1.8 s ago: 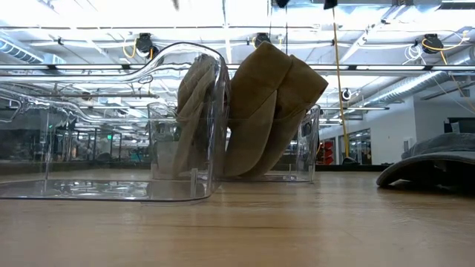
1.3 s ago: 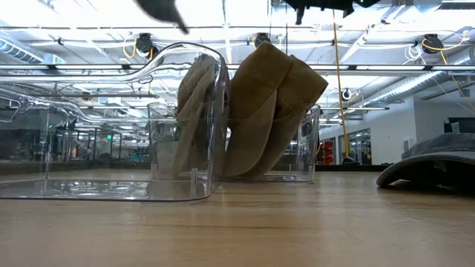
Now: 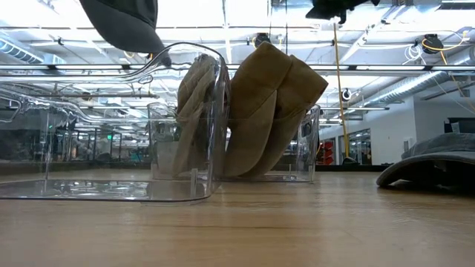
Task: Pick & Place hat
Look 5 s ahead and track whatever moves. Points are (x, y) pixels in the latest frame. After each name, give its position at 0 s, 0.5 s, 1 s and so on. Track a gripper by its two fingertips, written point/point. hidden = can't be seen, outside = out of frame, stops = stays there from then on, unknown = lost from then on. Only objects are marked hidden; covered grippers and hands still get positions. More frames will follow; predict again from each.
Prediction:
gray baseball cap: (120, 11) (108, 9) (63, 26) (37, 56) (42, 75) (46, 95) stops
right gripper: (306, 17)/(327, 19) (307, 15)/(328, 17) (307, 17)/(328, 19) (306, 17)/(327, 19) (301, 14)/(322, 17) (296, 12)/(318, 16) (299, 6)/(318, 9) (303, 4)/(318, 6) (309, 6)/(319, 12) (312, 2)/(322, 13) (324, 15)/(339, 27)

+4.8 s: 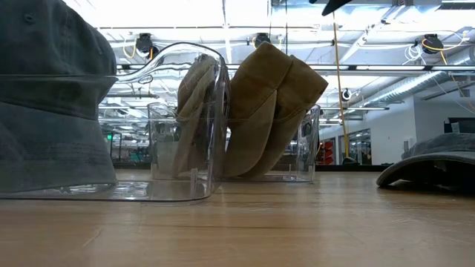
gray baseball cap: (441, 162) (441, 162) (441, 162) (441, 162) (441, 162) (444, 163) (446, 162) (441, 142) (417, 109) (406, 87) (385, 68)
right gripper: (310, 2)/(323, 15) (346, 34)/(363, 45) (381, 66)/(404, 74) (412, 99)/(437, 105) (426, 136)/(443, 139) (442, 160)/(455, 171) (462, 160)/(470, 172) (460, 111)/(471, 119) outside outside outside

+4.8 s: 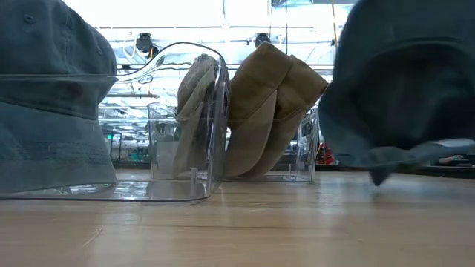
gray baseball cap: (405, 78) (356, 52) (307, 27) (272, 11) (237, 4) hidden hidden hidden hidden hidden hidden

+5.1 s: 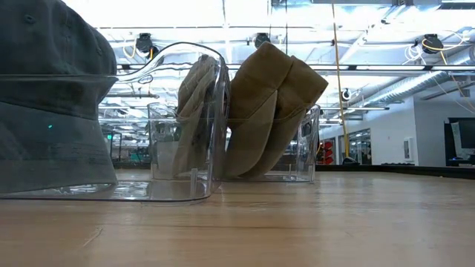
gray baseball cap: hidden hidden (183, 3) (177, 7) (176, 7) (175, 6) (168, 9) (108, 16) (84, 41) (70, 65) (70, 79)

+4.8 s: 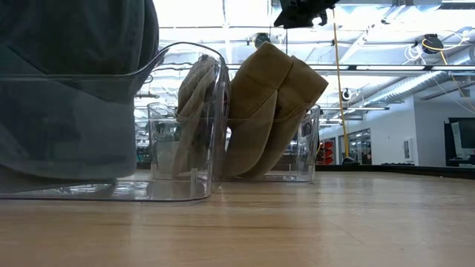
right gripper: (274, 24)/(284, 27) (274, 29)/(284, 32) (273, 34)/(283, 37) (278, 29)/(288, 33) (287, 17)/(296, 23) (296, 5)/(304, 13) outside outside outside outside outside

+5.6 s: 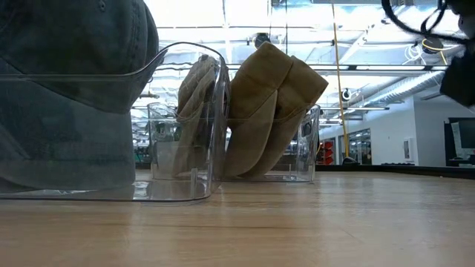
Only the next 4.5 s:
gray baseball cap: hidden hidden (433, 80) (408, 51) (337, 16) (252, 1) hidden hidden hidden hidden

